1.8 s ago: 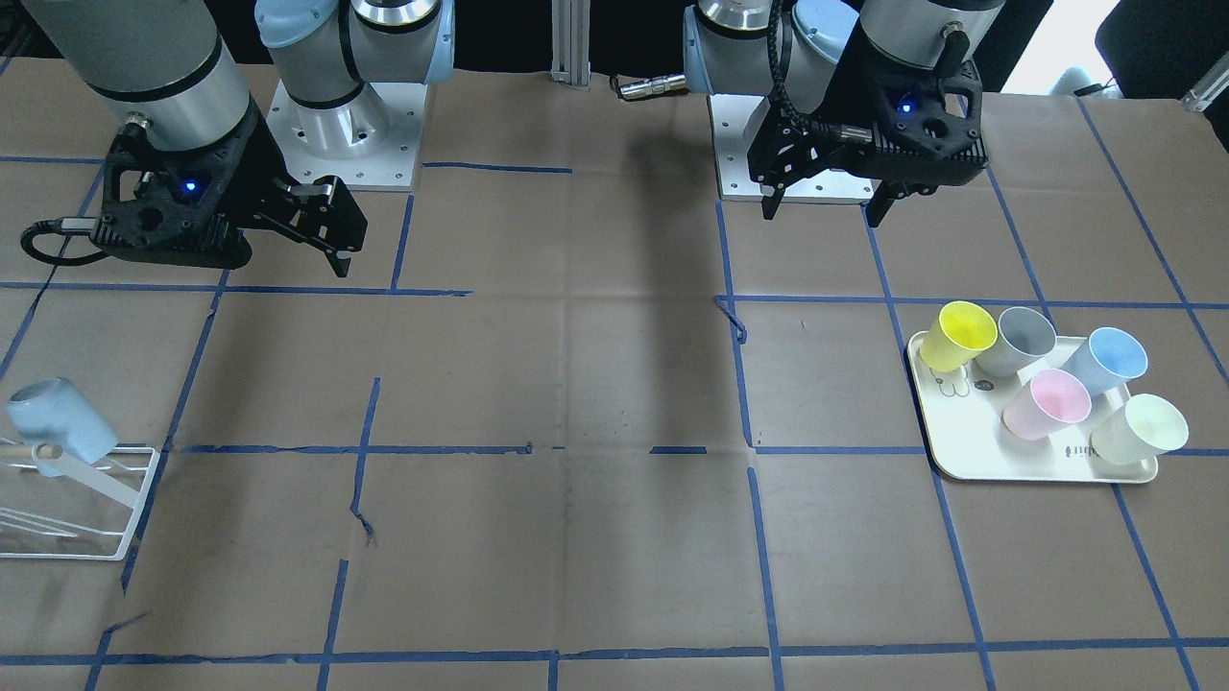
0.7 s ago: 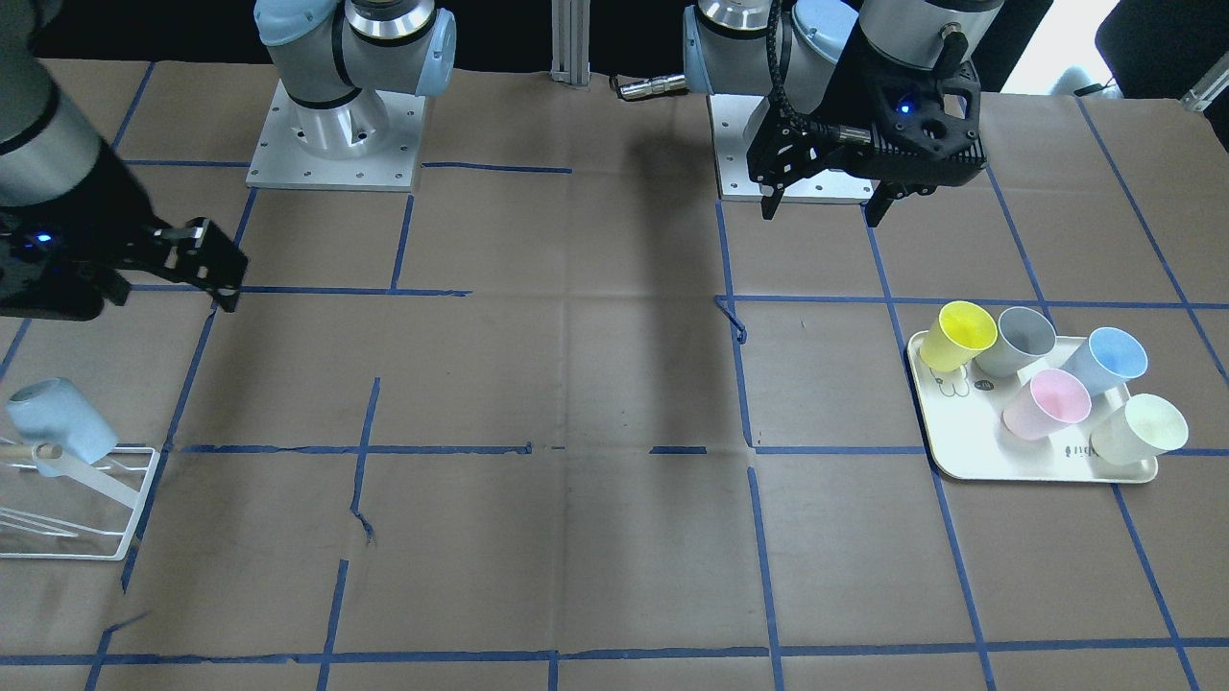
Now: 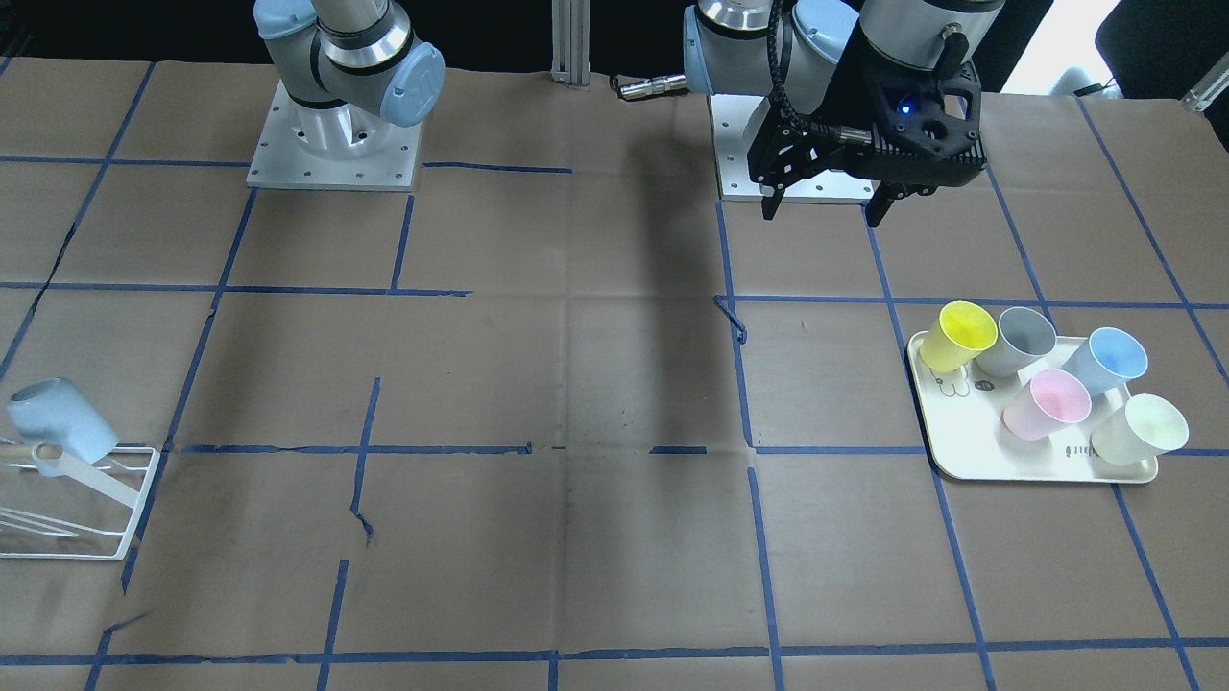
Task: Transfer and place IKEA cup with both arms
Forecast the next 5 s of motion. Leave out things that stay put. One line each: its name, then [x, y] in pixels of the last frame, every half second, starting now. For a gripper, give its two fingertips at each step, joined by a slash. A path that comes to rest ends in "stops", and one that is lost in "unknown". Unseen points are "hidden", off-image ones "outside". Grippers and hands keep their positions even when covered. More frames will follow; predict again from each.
light blue cup: [61, 418] [61, 418] [61, 418] [61, 418] [60, 419] [57, 420] [50, 410] [35, 363] [20, 316] [108, 287] [244, 267]
robot's left gripper: [863, 221]/[770, 214] [863, 221]/[769, 214] [862, 221]/[769, 213] [863, 220]/[769, 212] [863, 220]/[769, 212] [863, 220]/[769, 213] [863, 221]/[769, 213] [862, 221]/[768, 213] [841, 206]/[759, 191] [851, 191]/[796, 152] [868, 200]/[843, 138]
robot's right gripper: outside [33, 350]/outside [91, 372]/[4, 386] [94, 385]/[7, 398] [98, 392]/[12, 405] [83, 397]/[22, 406] [76, 394]/[14, 402] [57, 359]/outside [27, 288]/outside [129, 207]/[76, 230] [271, 172]/[254, 215]

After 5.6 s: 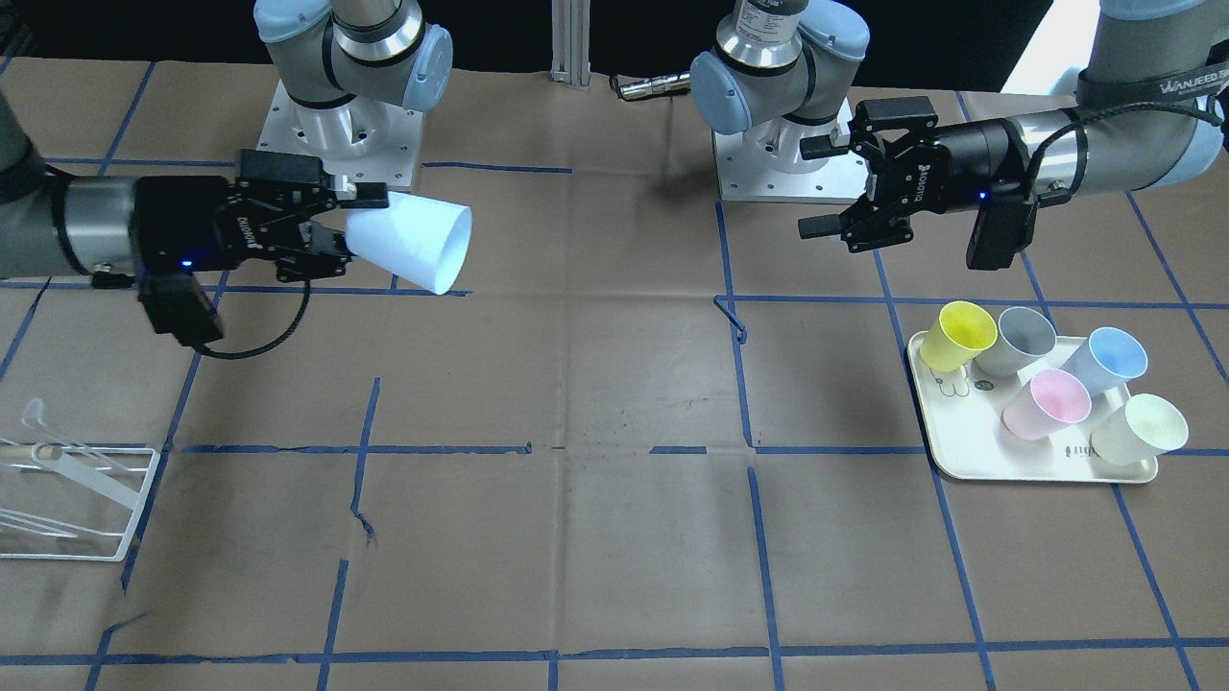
light blue cup: [409, 242] [495, 209] [581, 176] [604, 172] [615, 174] [622, 172] [629, 169] [642, 167] [698, 204] [766, 251] [834, 298]
robot's left gripper: [795, 224]/[797, 151] [740, 228]/[740, 154] [686, 213]/[679, 137] [663, 185]/[654, 115] [648, 154]/[644, 127] [646, 136]/[645, 131] [648, 134]/[647, 132] [663, 128]/[662, 125] [671, 152]/[670, 150] [729, 216]/[727, 214] [831, 283]/[828, 283]
robot's right gripper: [384, 193]/[389, 235] [523, 160]/[520, 202] [573, 134]/[566, 178] [596, 134]/[589, 180] [601, 135]/[593, 181] [599, 136]/[590, 187] [592, 126]/[582, 192] [538, 156]/[532, 220] [480, 185]/[454, 241] [410, 240]/[339, 270] [345, 274]/[249, 281]

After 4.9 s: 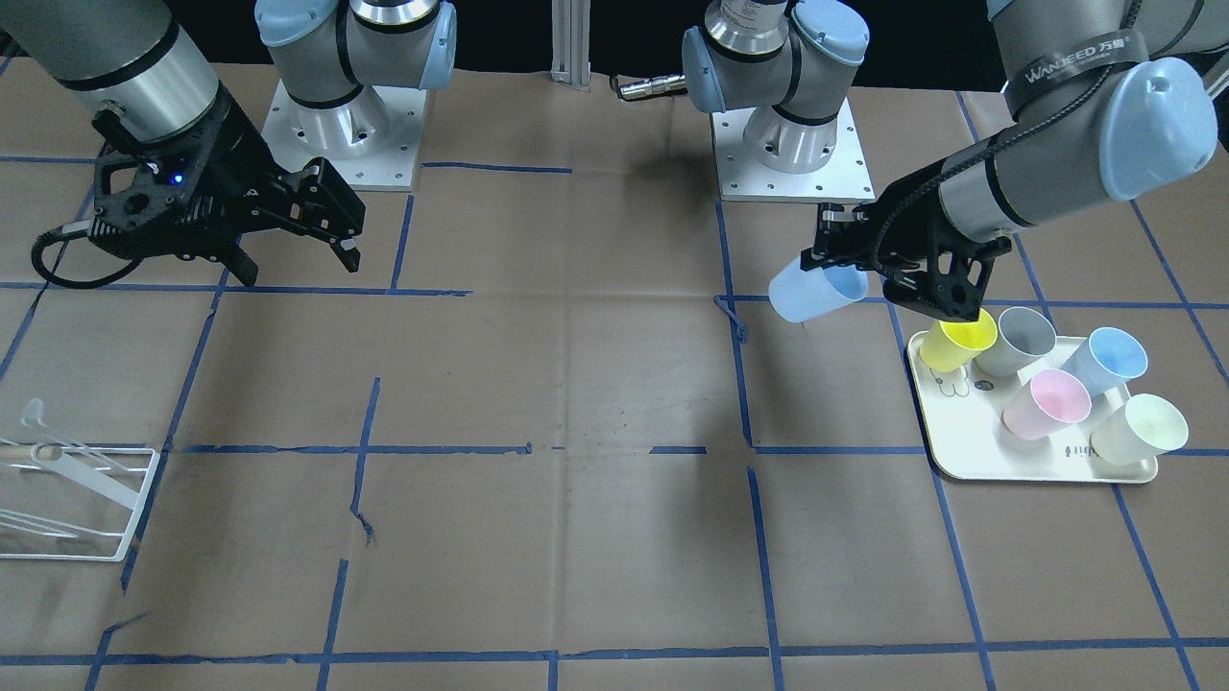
light blue cup: [818, 288] [886, 330] [955, 373] [988, 395] [984, 397] [981, 403] stops
robot's left gripper: [804, 265]/[802, 264] [906, 342]/[903, 342] [955, 374]/[953, 374] [968, 387]/[965, 388] [966, 396]/[964, 396] [963, 402]/[961, 403] [966, 404]/[952, 406] [994, 398]/[941, 408] [997, 364]/[921, 371] [916, 308]/[830, 309] [847, 273]/[755, 267]
robot's right gripper: [355, 265]/[264, 277] [329, 300]/[228, 298] [335, 306]/[234, 301] [333, 312]/[232, 307] [325, 310]/[223, 304] stops

